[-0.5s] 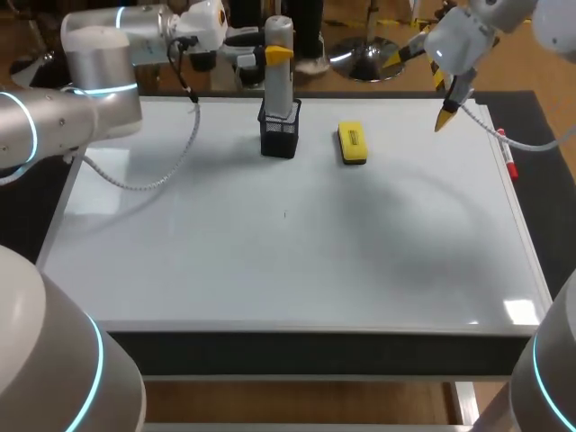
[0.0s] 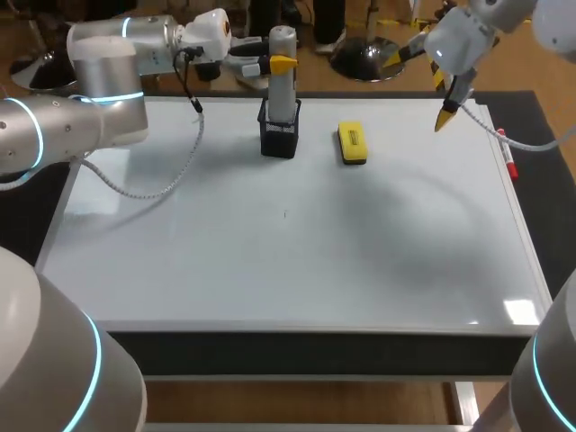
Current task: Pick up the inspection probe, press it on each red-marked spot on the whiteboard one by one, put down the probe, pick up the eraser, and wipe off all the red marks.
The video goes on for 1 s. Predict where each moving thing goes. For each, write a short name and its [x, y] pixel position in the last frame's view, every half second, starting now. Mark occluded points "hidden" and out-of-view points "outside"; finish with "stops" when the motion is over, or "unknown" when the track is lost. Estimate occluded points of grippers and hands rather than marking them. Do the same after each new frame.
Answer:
gray cylindrical inspection probe: [283, 77] [283, 88] [282, 97]
robot's left gripper: [291, 51] [291, 64] [289, 73]

